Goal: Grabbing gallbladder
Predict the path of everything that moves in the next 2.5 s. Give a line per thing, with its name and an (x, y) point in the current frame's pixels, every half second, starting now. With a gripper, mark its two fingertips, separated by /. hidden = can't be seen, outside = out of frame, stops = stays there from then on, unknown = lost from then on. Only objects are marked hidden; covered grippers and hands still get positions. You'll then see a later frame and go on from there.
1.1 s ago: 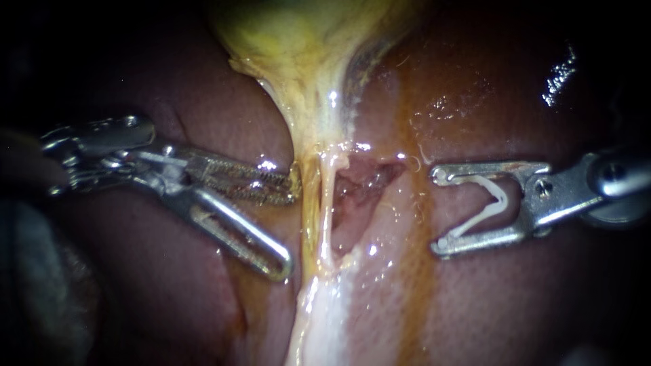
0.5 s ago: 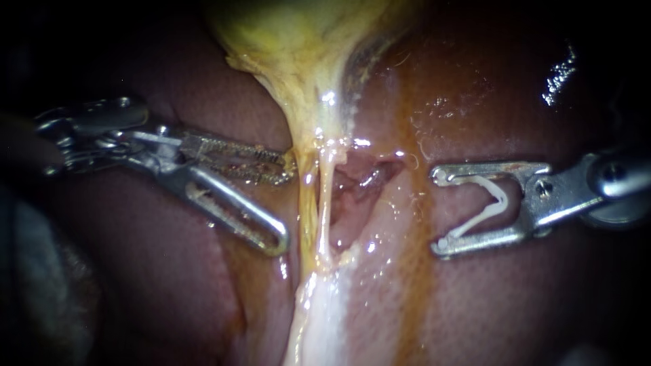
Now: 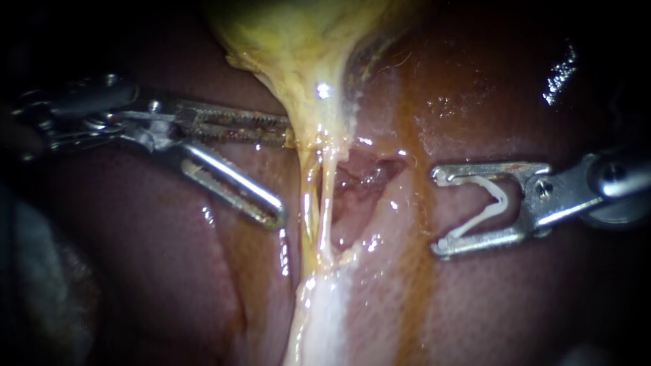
yellow-green gallbladder: (315, 47) (316, 47) (317, 48) (316, 48) (311, 47) (297, 37)
left gripper: (296, 131)/(283, 223) (301, 132)/(296, 192) (305, 132)/(309, 162) (294, 145)/(295, 163) (280, 147)/(277, 157) (250, 109)/(245, 121)

